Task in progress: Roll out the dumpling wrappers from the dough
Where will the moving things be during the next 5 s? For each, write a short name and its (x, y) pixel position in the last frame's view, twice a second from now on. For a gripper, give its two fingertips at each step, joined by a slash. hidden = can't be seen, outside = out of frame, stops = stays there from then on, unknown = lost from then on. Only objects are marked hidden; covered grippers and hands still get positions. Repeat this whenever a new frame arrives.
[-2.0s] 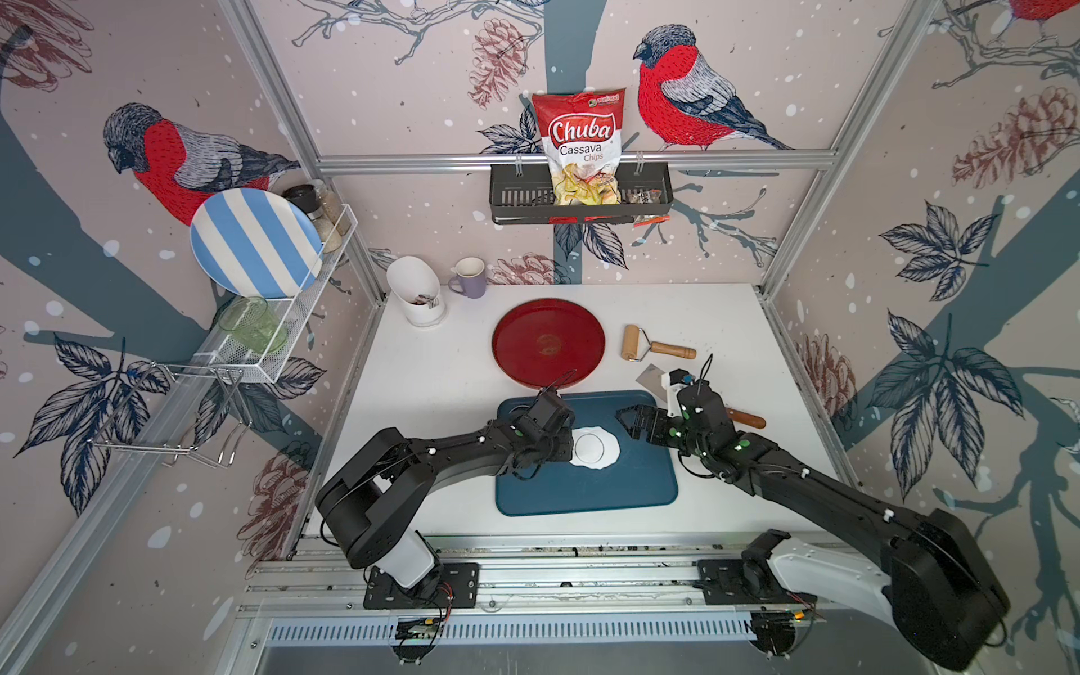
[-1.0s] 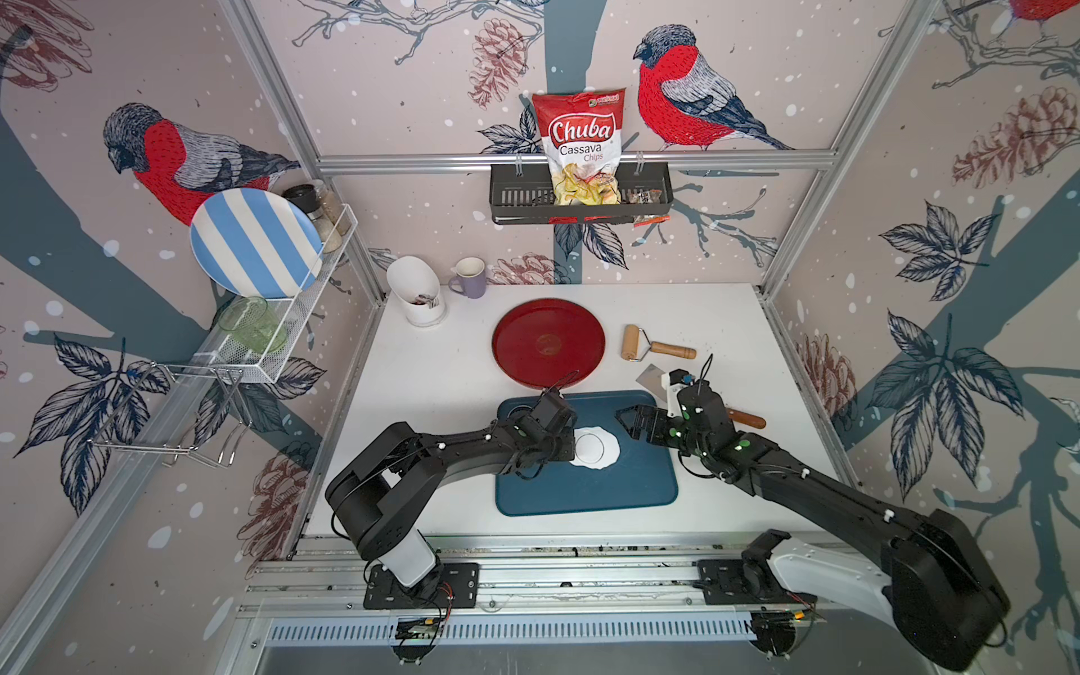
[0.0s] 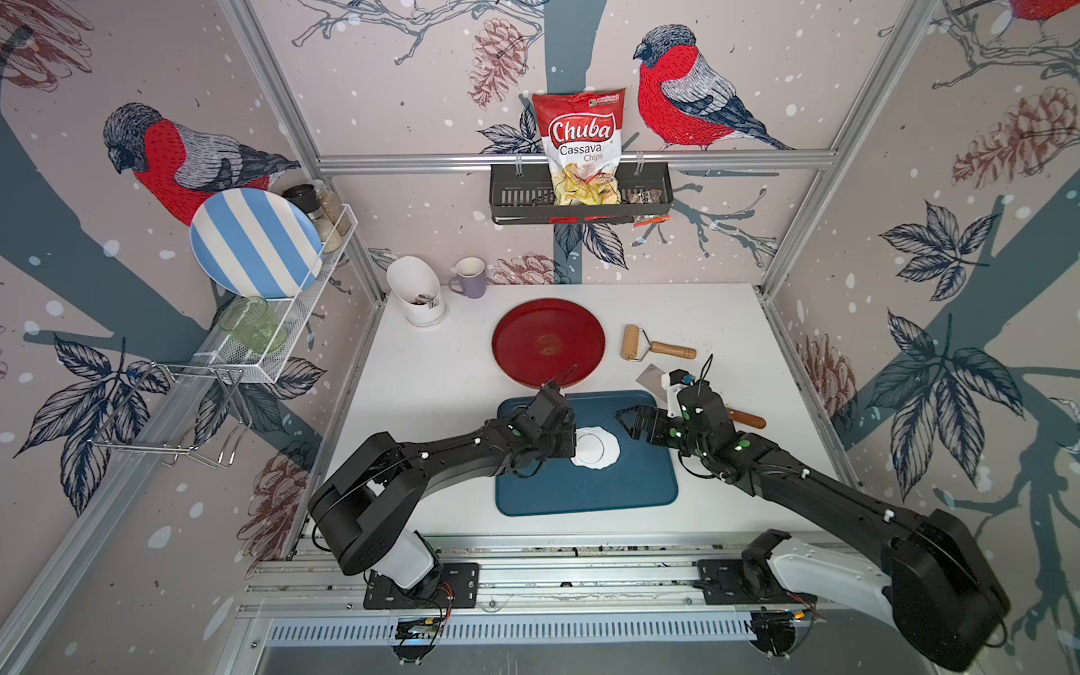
white dough scrap ring: (591, 447) (592, 447) (596, 447) (599, 447) (603, 447) (606, 447) (617, 442) (623, 436) (627, 430) (631, 423) (633, 419)
robot's left gripper: (570, 439)/(571, 439) (577, 437)/(578, 437) (588, 438)/(589, 438) (608, 440)/(610, 440) (625, 444)/(626, 444) (642, 434)/(644, 435) (650, 418)/(651, 418) (650, 402)/(652, 402) (647, 386)/(648, 386) (647, 389)/(652, 390) (625, 388)/(644, 392)
robot's right gripper: (622, 415)/(654, 422) (622, 414)/(654, 421) (626, 412)/(659, 419) (651, 401)/(683, 411) (660, 397)/(692, 410) (669, 394)/(701, 408) (681, 394)/(713, 409) (685, 397)/(717, 412) (684, 400)/(717, 416) (683, 404)/(716, 419) (673, 410)/(705, 424)

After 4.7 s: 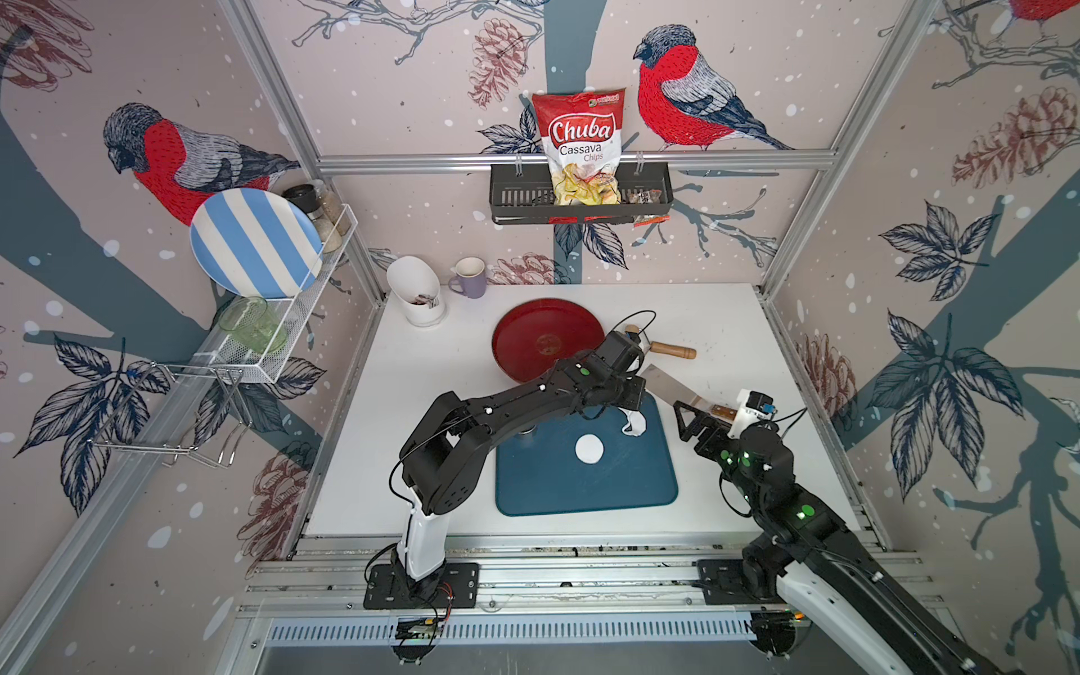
robot's left gripper: (634, 392)/(644, 394) (618, 385)/(648, 390) (607, 386)/(645, 382) (609, 395)/(646, 385) stops
robot's right gripper: (682, 406)/(714, 421) (671, 406)/(702, 420) (668, 404)/(699, 411) (658, 399)/(690, 404) (649, 394)/(682, 398) stops

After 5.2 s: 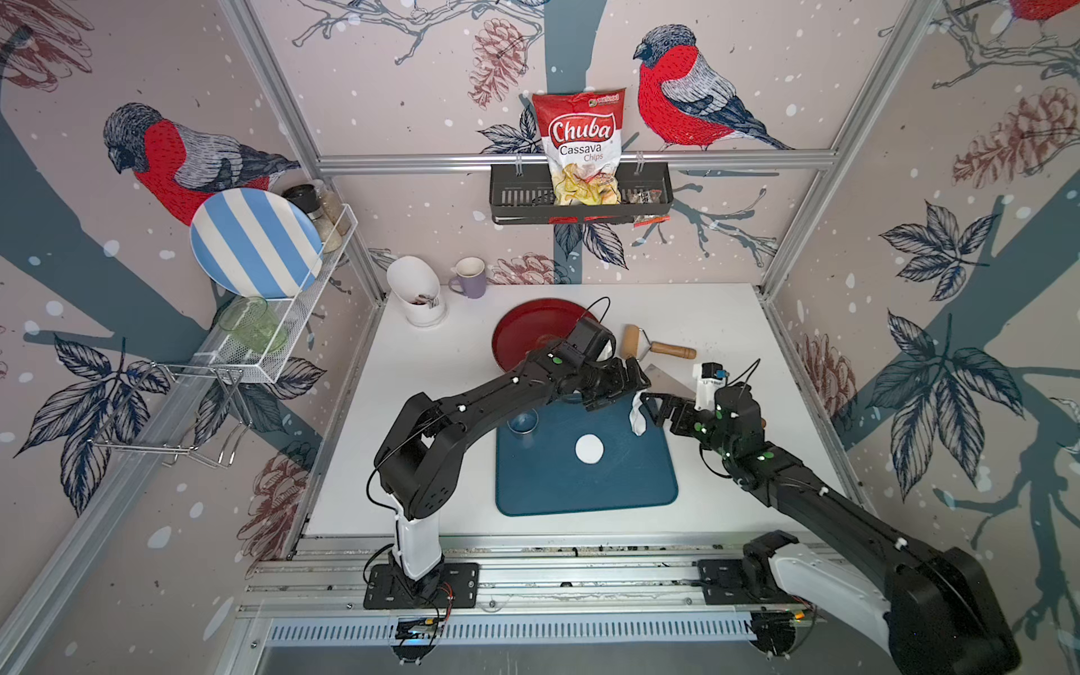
robot's right gripper: (647, 397)/(678, 403) (647, 396)/(678, 402) (648, 398)/(680, 404) (649, 398)/(681, 405) (643, 398)/(673, 401) (645, 393)/(676, 396) (648, 403)/(683, 391) (638, 385)/(676, 374) (638, 371)/(677, 368) (650, 374)/(689, 377) (650, 383)/(688, 383)

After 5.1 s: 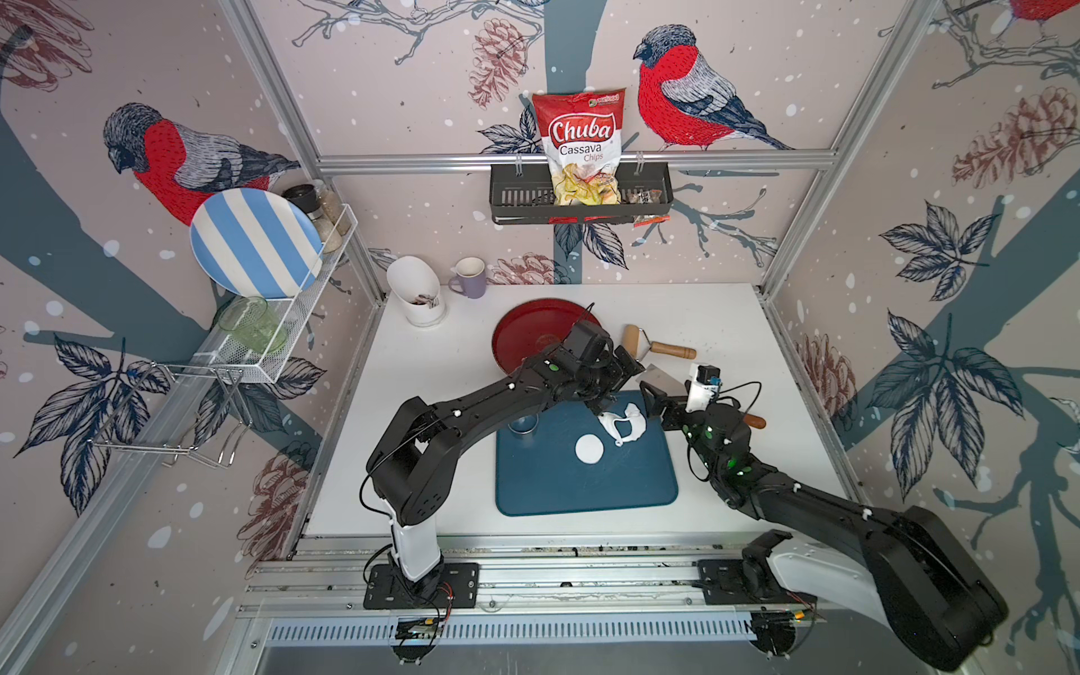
metal spatula with wooden handle: (695, 398) (695, 398) (695, 398) (695, 398) (695, 398) (695, 398) (695, 398) (697, 396) (699, 391) (687, 382) (644, 390)
robot's left gripper: (618, 398)/(644, 369) (612, 395)/(640, 369) (556, 382)/(592, 370) (524, 393)/(563, 386) (512, 398)/(551, 395) (515, 400)/(554, 397) (520, 401)/(559, 399) (520, 402)/(558, 399) (519, 399)/(557, 396) (525, 394)/(562, 393) (541, 399)/(574, 402)
robot's right gripper: (647, 384)/(684, 383) (648, 379)/(686, 376) (706, 381)/(739, 402) (727, 389)/(754, 418) (720, 407)/(746, 438) (726, 417)/(746, 449) (740, 406)/(755, 429) (744, 409)/(748, 415) (753, 398)/(754, 399) (750, 386)/(752, 387) (708, 381)/(708, 381)

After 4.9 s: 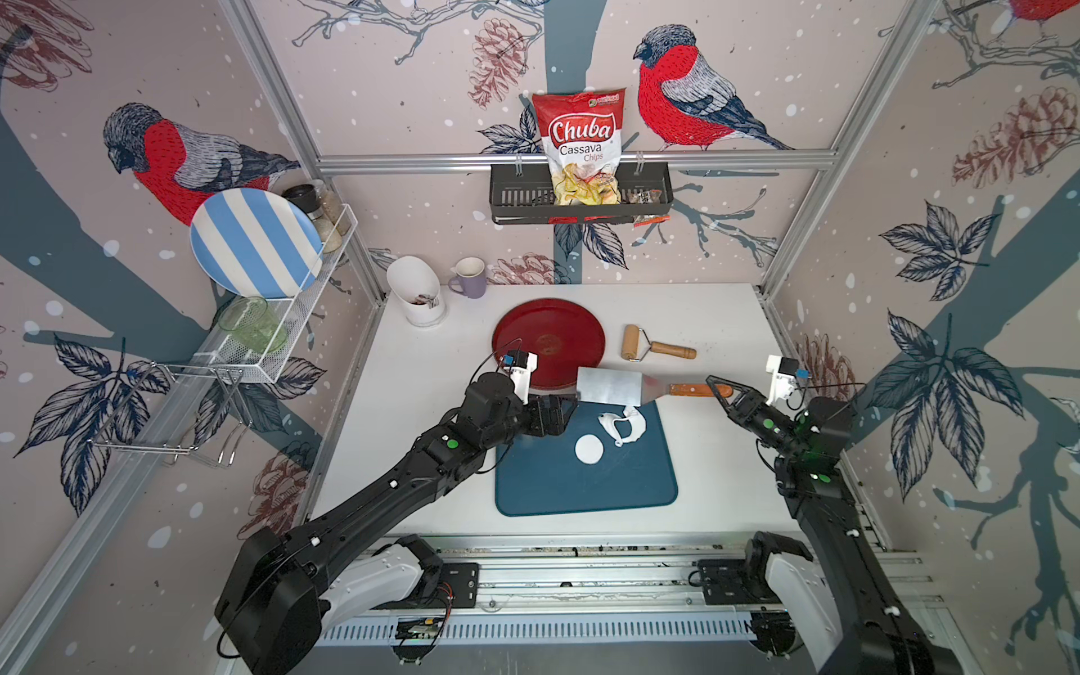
metal spatula with wooden handle: (646, 388) (626, 402) (618, 403) (617, 398) (613, 396) (610, 395) (614, 390) (619, 391) (635, 396) (651, 400) (659, 409)
robot's left gripper: (542, 398)/(576, 401) (538, 403)/(563, 404) (556, 407)/(562, 407) (562, 403)/(562, 403) (559, 400)/(559, 400) (554, 396)/(554, 396) (555, 393)/(556, 393) (556, 393)/(558, 393) (523, 405)/(547, 393) (508, 416)/(540, 403) (491, 436)/(528, 424)
robot's right gripper: (712, 380)/(713, 381) (695, 383)/(696, 383) (688, 380)/(688, 380) (688, 374)/(690, 375) (675, 375)/(683, 376) (664, 368)/(670, 369) (657, 365)/(660, 367) (661, 364)/(661, 365) (676, 364)/(678, 365) (690, 369)/(693, 370) (694, 376)/(699, 377)

